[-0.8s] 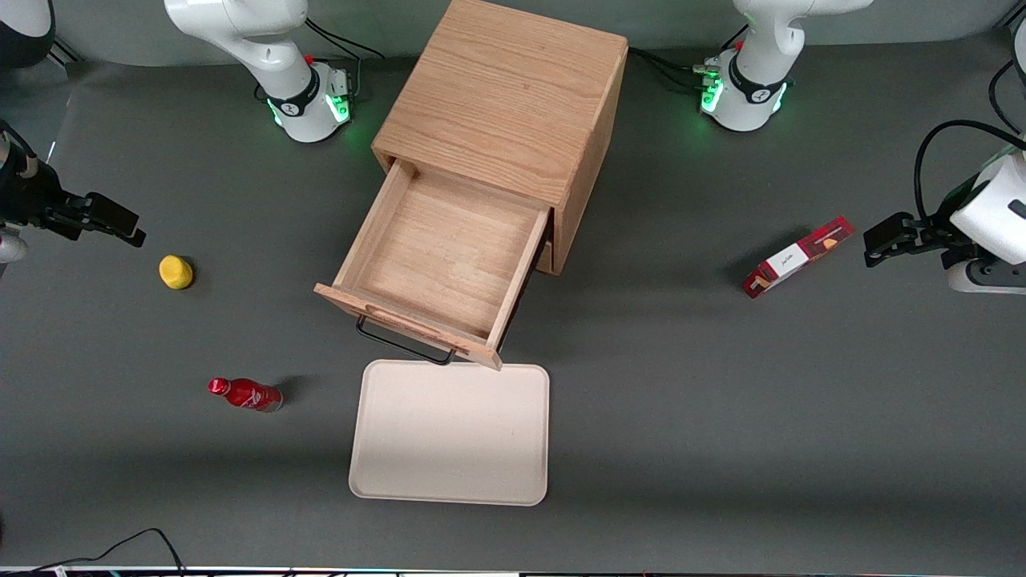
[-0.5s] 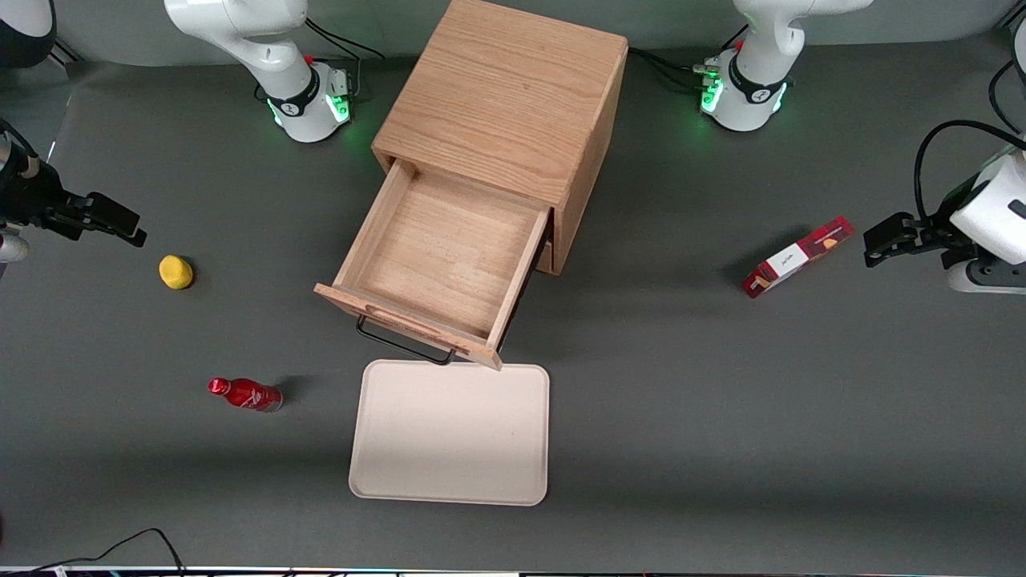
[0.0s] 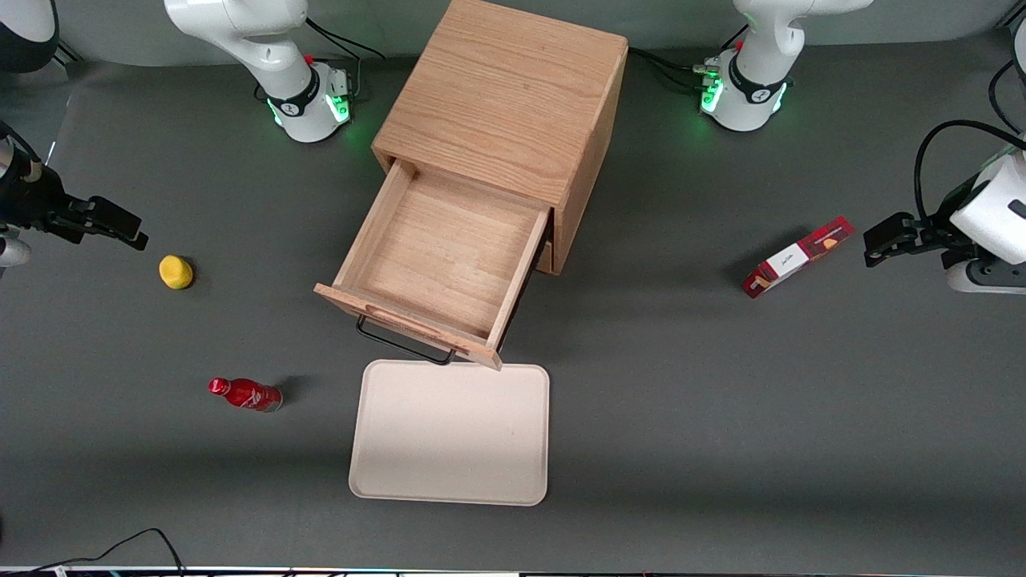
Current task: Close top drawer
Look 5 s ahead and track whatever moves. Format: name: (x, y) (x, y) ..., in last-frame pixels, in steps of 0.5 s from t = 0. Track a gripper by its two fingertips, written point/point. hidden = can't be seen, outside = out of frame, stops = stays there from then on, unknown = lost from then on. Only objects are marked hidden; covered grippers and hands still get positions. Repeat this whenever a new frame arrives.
wooden top drawer: (443, 261) (443, 261) (443, 261) (443, 261) (443, 261) (443, 261) (443, 261) (443, 260) (445, 258) (449, 254) (457, 240)
gripper: (85, 240)/(143, 245) (122, 297)/(182, 299) (189, 371)/(249, 354) (265, 393)/(315, 356) (328, 390)/(366, 349) (343, 386)/(377, 346) (353, 375)/(385, 336) (360, 374)/(391, 336) (367, 370)/(396, 333) (372, 364)/(401, 326) (379, 348)/(407, 310)

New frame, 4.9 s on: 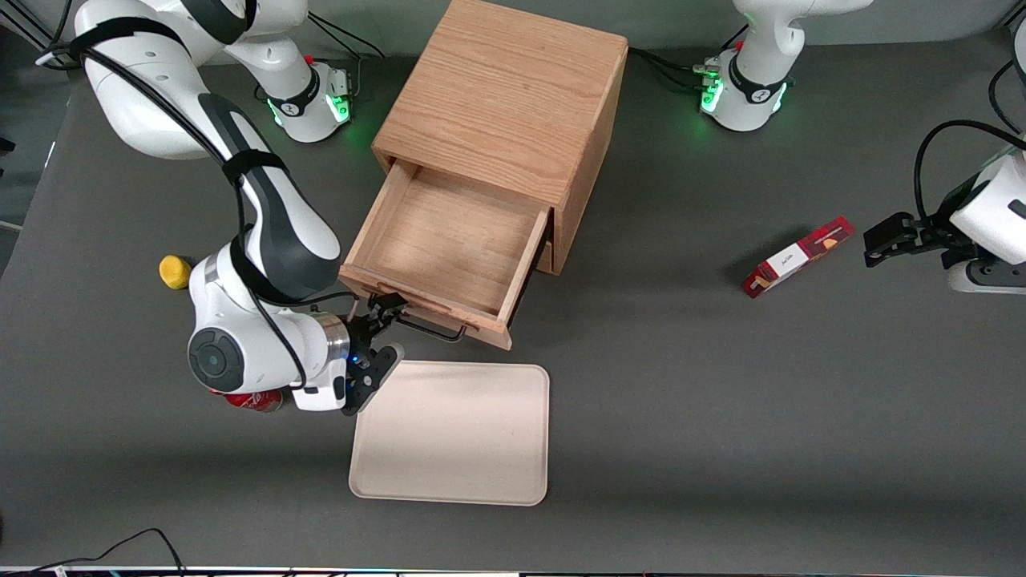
wooden top drawer: (455, 244) (465, 227) (478, 207) (490, 187) (496, 171) (501, 158) stops
gripper: (377, 352)/(405, 314) (388, 335)/(415, 295) (403, 316)/(431, 277) (417, 296)/(445, 257) (425, 274)/(452, 236) (431, 258)/(457, 219) (434, 248)/(461, 210) (434, 249)/(461, 210) (427, 253)/(456, 213) (399, 257)/(434, 219) (289, 271)/(344, 252)

